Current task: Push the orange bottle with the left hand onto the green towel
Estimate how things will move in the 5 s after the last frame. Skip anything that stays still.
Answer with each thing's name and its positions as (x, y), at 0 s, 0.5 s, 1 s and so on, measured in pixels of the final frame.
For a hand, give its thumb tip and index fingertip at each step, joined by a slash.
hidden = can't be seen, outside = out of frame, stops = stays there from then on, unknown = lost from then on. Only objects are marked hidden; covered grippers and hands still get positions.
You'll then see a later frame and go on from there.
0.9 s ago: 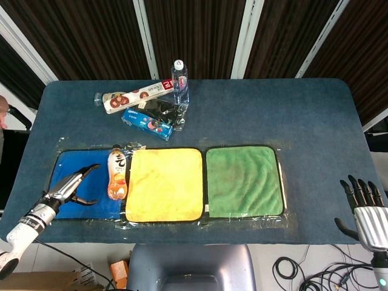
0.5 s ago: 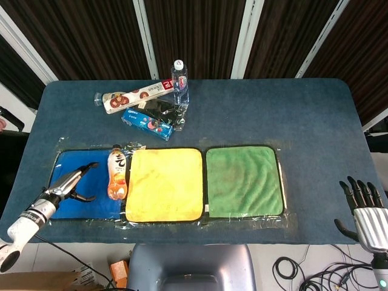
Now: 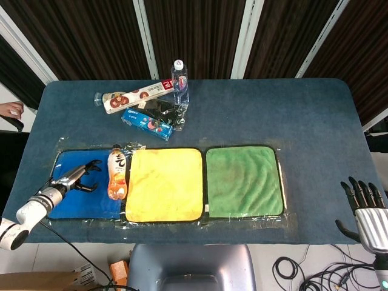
orange drink bottle: (117, 175) (120, 175) (128, 177) (121, 176) (133, 177) (146, 177) (152, 178) (155, 178) (160, 178) (168, 179) (175, 180)
left robot hand: (98, 183)/(102, 161) (108, 179)/(113, 159) (115, 178)/(120, 158) (106, 190)/(113, 170) (117, 190)/(124, 171) (127, 187)/(138, 170) (131, 182)/(140, 162) (139, 188)/(146, 165) (146, 193)/(153, 167) (155, 194)/(161, 168) (162, 196)/(168, 170)

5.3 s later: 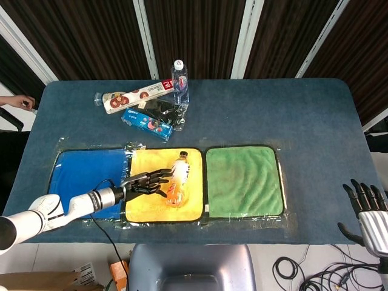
orange drink bottle: (179, 181) (185, 181) (193, 182) (200, 183) (209, 184) (215, 185) (222, 186) (230, 187) (239, 189) (243, 189) (242, 189)
left robot hand: (167, 196)/(172, 170) (176, 195)/(181, 170) (181, 192)/(187, 173) (178, 195)/(191, 178) (186, 201)/(200, 183) (191, 204)/(205, 186) (198, 205)/(213, 190) (206, 205)/(221, 191) (214, 206)/(229, 193) (214, 202)/(228, 189) (164, 195)/(175, 174)
right robot hand: (339, 223)/(344, 184) (339, 223)/(344, 184) (341, 223)/(346, 184) (342, 224)/(348, 185) (342, 224)/(348, 185) (341, 224)/(347, 186) (343, 224)/(349, 185) (346, 224)/(354, 185) (349, 224)/(358, 185) (350, 225)/(360, 185) (344, 224)/(351, 185)

